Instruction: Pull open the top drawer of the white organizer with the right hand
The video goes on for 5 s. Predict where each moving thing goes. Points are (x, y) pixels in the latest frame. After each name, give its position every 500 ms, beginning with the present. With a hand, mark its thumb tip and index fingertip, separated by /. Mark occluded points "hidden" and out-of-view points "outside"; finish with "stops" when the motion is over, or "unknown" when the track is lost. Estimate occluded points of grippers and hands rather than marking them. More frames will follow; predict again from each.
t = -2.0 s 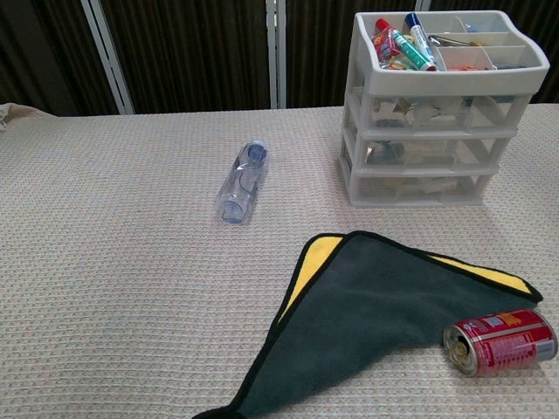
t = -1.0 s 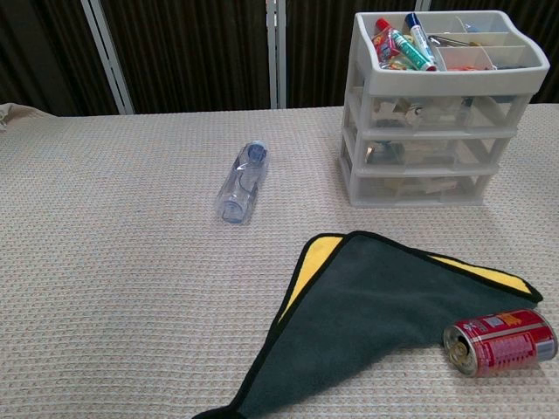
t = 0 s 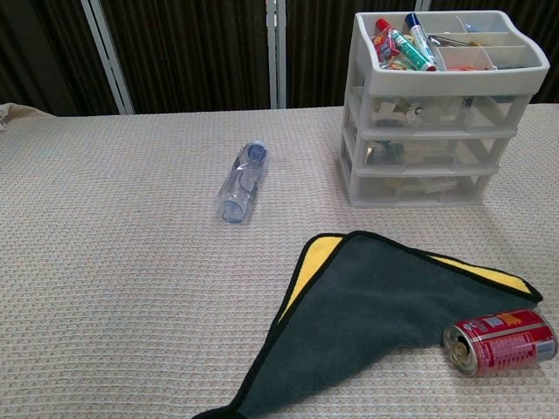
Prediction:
right robot hand: outside (503, 93)/(521, 146) (469, 113)/(481, 157) (453, 122)/(461, 155) (438, 128)/(444, 153) (423, 125)/(428, 144) (413, 123)/(418, 137) (408, 121)/(416, 132) (408, 120)/(415, 130) (421, 125)/(427, 135) (413, 127)/(417, 132)

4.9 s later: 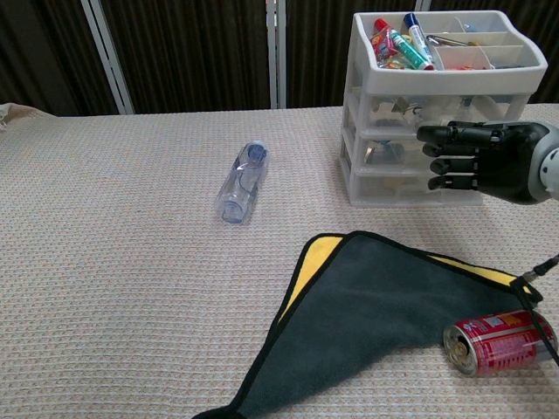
clear plastic drawer: (438, 112) (433, 116) (433, 120) (433, 125) (435, 128) (436, 128) (436, 127) (436, 127) (436, 130) (436, 134) (437, 140)
small white object with black cord: (444, 107) (440, 108) (441, 112) (442, 115) (444, 117) (445, 118) (445, 118) (445, 118) (446, 119) (447, 125) (449, 132)
right robot hand: (415, 127)/(418, 133) (404, 127)/(412, 130) (400, 132)/(412, 139) (400, 139)/(415, 149) (413, 131)/(424, 154) (430, 112)/(438, 154) (462, 91)/(473, 139) (469, 102)/(485, 141) (466, 127)/(481, 155) (463, 138)/(478, 163) (464, 146)/(481, 172)

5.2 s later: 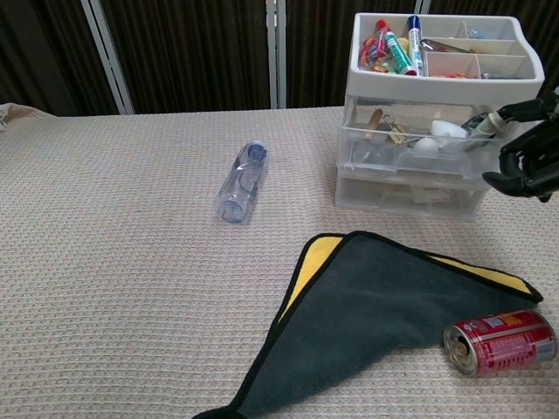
clear plastic drawer: (438, 142) (440, 150) (444, 154) (445, 156) stops
small white object with black cord: (449, 134) (452, 143) (455, 146) (456, 148) stops
right robot hand: (465, 148)/(484, 175) (470, 160)/(492, 190) (476, 166)/(499, 197) (480, 149)/(504, 198) (483, 119)/(508, 197) (506, 57)/(532, 140) (498, 64)/(521, 116) (484, 96)/(506, 138) (457, 112)/(486, 154) (435, 123)/(472, 165) (429, 133)/(468, 174)

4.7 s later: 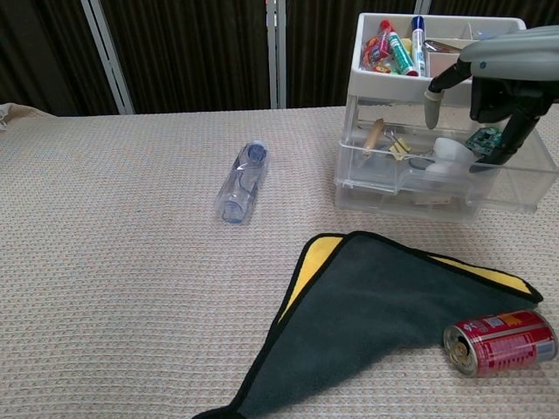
small white object with black cord: (453, 152) (453, 150) (455, 153) (456, 151) (458, 146) (464, 137) (500, 99) hidden hidden hidden hidden
right robot hand: (431, 127)/(470, 169) (427, 136)/(467, 176) (430, 147)/(459, 180) (433, 151)/(451, 174) (438, 151)/(447, 163) (444, 144)/(448, 152) (479, 106)/(480, 117) outside outside outside outside

